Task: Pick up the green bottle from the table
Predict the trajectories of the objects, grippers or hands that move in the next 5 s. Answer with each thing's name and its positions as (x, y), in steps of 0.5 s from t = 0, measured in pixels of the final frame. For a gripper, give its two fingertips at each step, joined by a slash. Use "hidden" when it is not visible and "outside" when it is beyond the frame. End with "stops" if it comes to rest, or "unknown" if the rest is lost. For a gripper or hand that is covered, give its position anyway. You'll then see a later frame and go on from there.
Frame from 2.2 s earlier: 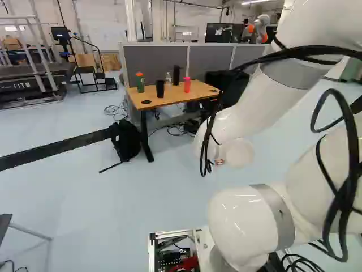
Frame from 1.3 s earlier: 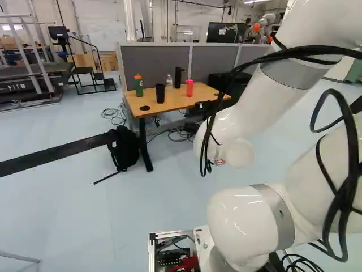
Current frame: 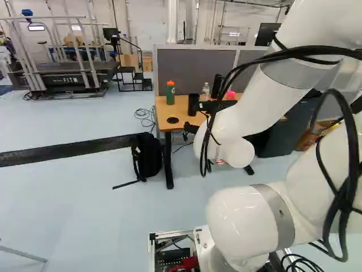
green bottle with orange cap: (170, 93) (189, 97) (196, 103) (197, 104) (197, 105) hidden hidden (197, 106) stops
robot's right gripper: (185, 121)/(210, 120) (185, 121)/(210, 120) (185, 121)/(210, 120) (184, 117)/(208, 117) (183, 107)/(206, 107) (183, 100)/(206, 100) (186, 96)/(207, 96) (190, 96)/(211, 97) (192, 100)/(212, 101) (191, 97)/(210, 98) (189, 100)/(207, 101)

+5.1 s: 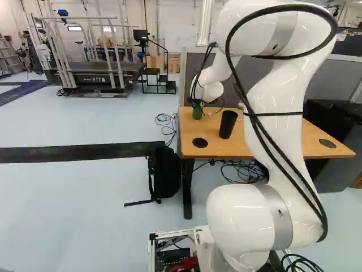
green bottle with orange cap: (197, 106) (197, 106) (196, 106) (196, 101) (195, 98) (196, 93) (197, 90) (200, 92) (202, 94) (203, 96) (203, 102)
robot's right gripper: (189, 101)/(207, 102) (189, 104)/(202, 105) (190, 103)/(198, 104) (191, 99)/(199, 99) (190, 95)/(198, 95) (190, 90)/(199, 91) (192, 87)/(201, 87) (194, 89)/(204, 89) (196, 92)/(206, 92) (196, 93)/(207, 94) (195, 98)/(205, 99)

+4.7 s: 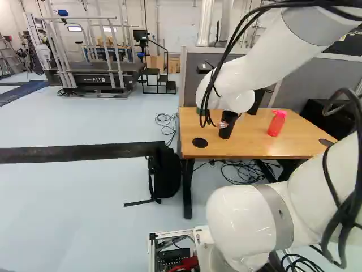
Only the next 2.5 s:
green bottle with orange cap: (203, 97) (204, 105) (203, 115) (202, 124) (202, 130) (202, 130)
robot's right gripper: (196, 95)/(206, 95) (194, 102)/(205, 102) (192, 112)/(203, 112) (191, 118)/(202, 118) stops

